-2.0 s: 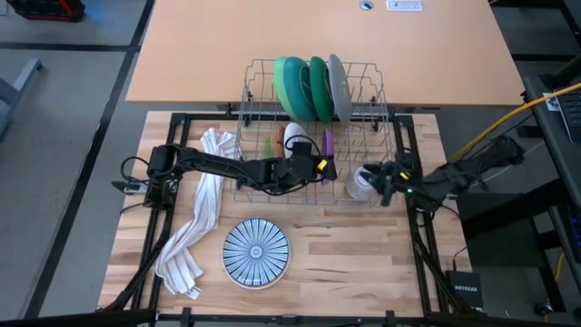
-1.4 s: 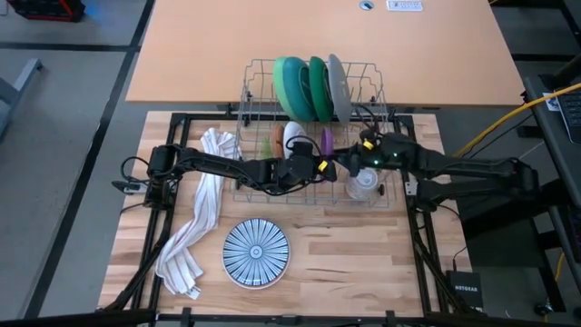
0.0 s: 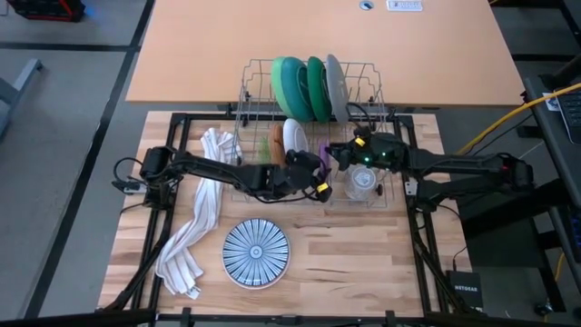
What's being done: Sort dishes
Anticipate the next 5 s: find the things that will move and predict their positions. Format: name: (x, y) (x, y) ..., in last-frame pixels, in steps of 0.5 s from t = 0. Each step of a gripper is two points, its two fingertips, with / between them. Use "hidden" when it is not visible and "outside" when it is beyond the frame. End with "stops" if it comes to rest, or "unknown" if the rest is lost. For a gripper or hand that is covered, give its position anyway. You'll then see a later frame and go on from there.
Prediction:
purple plate: (324, 161) (321, 145) (322, 151) (320, 155) stops
robot's left gripper: (325, 163)/(331, 169) (321, 140)/(327, 145) (323, 148)/(329, 153) (320, 150)/(328, 157) (320, 153)/(329, 161) (316, 155)/(324, 163) (315, 155)/(324, 163) (316, 161)/(325, 169) (315, 166)/(323, 173) (311, 169)/(320, 177) (300, 158)/(310, 167)
robot's right gripper: (325, 149)/(330, 146) (327, 145)/(333, 142) (328, 142)/(334, 139) (325, 145)/(331, 141) (325, 144)/(331, 140) (326, 138)/(332, 134) (314, 148)/(318, 144) (314, 145)/(319, 141) (317, 141)/(323, 137) (322, 133)/(328, 130) (324, 138)/(329, 134)

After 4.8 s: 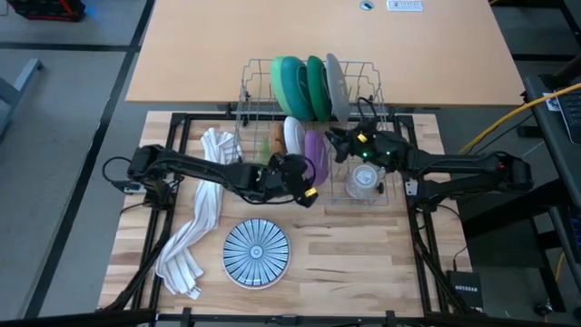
robot's left gripper: (308, 168)/(316, 177) (289, 132)/(300, 139) (281, 117)/(292, 122) (281, 126)/(291, 132) (287, 141)/(297, 149) (287, 151)/(297, 160) (286, 202)/(292, 214) (273, 265)/(276, 279) (253, 281)/(253, 295) (247, 272)/(247, 285) (245, 273)/(244, 286)
robot's right gripper: (326, 132)/(331, 128) (324, 139)/(328, 135) (325, 141)/(329, 137) (325, 141)/(329, 137) (325, 141)/(329, 137) (325, 141)/(329, 137) (327, 146)/(331, 141) (336, 197)/(332, 190) (335, 233)/(332, 224) (318, 229)/(321, 223) (307, 231)/(311, 227)

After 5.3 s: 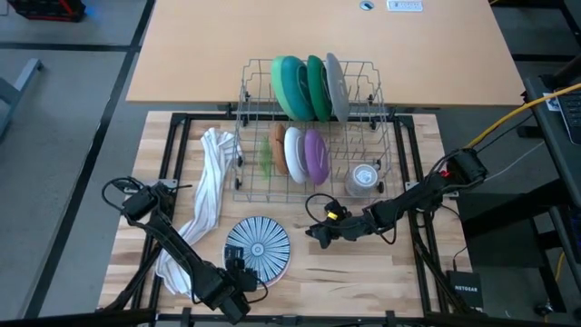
robot's left gripper: (244, 268)/(244, 280) (247, 268)/(246, 277) (249, 267)/(248, 275) (249, 267)/(248, 275) (249, 267)/(247, 275) (249, 267)/(247, 275) (250, 267)/(247, 275) (253, 264)/(250, 271) (248, 256)/(245, 262) (222, 260)/(218, 267) (224, 258)/(220, 264)
robot's right gripper: (306, 232)/(310, 228) (306, 233)/(310, 230) (306, 241)/(310, 241) (300, 259)/(303, 259) (288, 253)/(293, 254) (289, 241)/(294, 244) (283, 239)/(288, 244) stops

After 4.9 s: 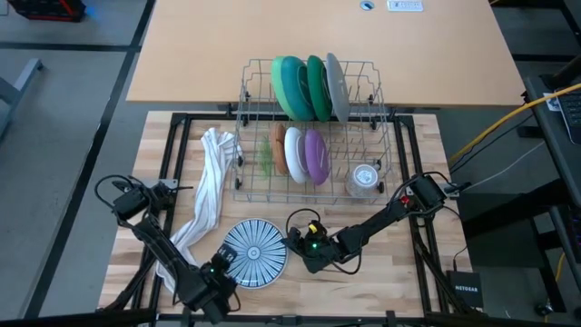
blue striped plate: (254, 253) (255, 252) (258, 252) (269, 246) (270, 247) (272, 250) (275, 252) (278, 252) (274, 251) stops
robot's left gripper: (224, 262)/(219, 268) (228, 257)/(223, 263) (233, 257)/(229, 262) (247, 257)/(241, 262) (251, 257)/(246, 262) (251, 258)/(246, 263) (250, 259)/(245, 264) (249, 260)/(244, 265) (249, 260)/(244, 265) (251, 261)/(246, 266) (256, 259)/(250, 263)
robot's right gripper: (282, 240)/(287, 244) (282, 240)/(287, 244) (282, 240)/(287, 244) (281, 243)/(287, 247) (281, 247)/(286, 251) (283, 248)/(289, 252) (290, 256)/(297, 259) (296, 254)/(303, 257) (295, 253)/(303, 255) stops

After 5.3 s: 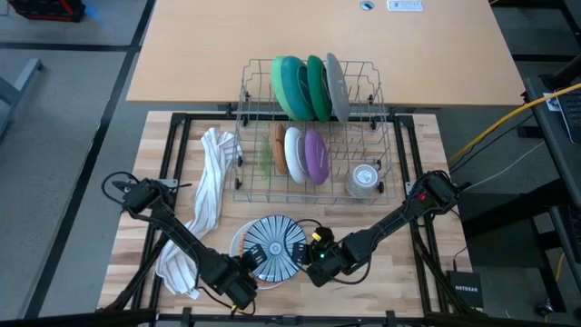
blue striped plate: (275, 248) (274, 246) (273, 246) (274, 244) (278, 240) (298, 207) (309, 167) (321, 146) (340, 139) (357, 133) (352, 134)
robot's left gripper: (257, 259)/(252, 263) (260, 259)/(254, 263) (260, 260)/(255, 264) (256, 267)/(252, 272) (247, 282)/(245, 288) (240, 282)/(239, 289) (243, 278)/(242, 286) (243, 253)/(243, 260) (245, 233)/(247, 240) stops
robot's right gripper: (297, 253)/(300, 254) (295, 252)/(298, 253) (295, 247)/(295, 247) (295, 246)/(296, 246) (301, 242)/(301, 242) (324, 206)/(324, 206) (335, 176)/(335, 176) (357, 125)/(357, 125) (377, 129)/(377, 129) (376, 134)/(376, 134) (366, 139)/(367, 139)

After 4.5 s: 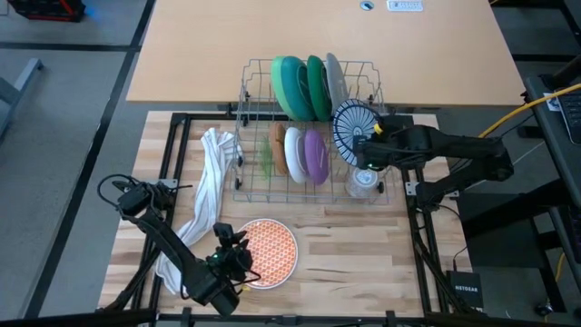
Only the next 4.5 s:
blue striped plate: (358, 133) (353, 134) (348, 134) stops
robot's left gripper: (247, 231)/(249, 238) (247, 231)/(249, 238) (247, 231)/(249, 238) (247, 231)/(249, 238) (262, 216)/(264, 223) (295, 205)/(295, 209) (300, 200)/(300, 201) (305, 213)/(304, 216) (302, 201)/(302, 210) (306, 195)/(306, 201)
robot's right gripper: (376, 134)/(376, 134) (367, 139)/(367, 139) (365, 138)/(365, 138) (361, 142)/(361, 142) stops

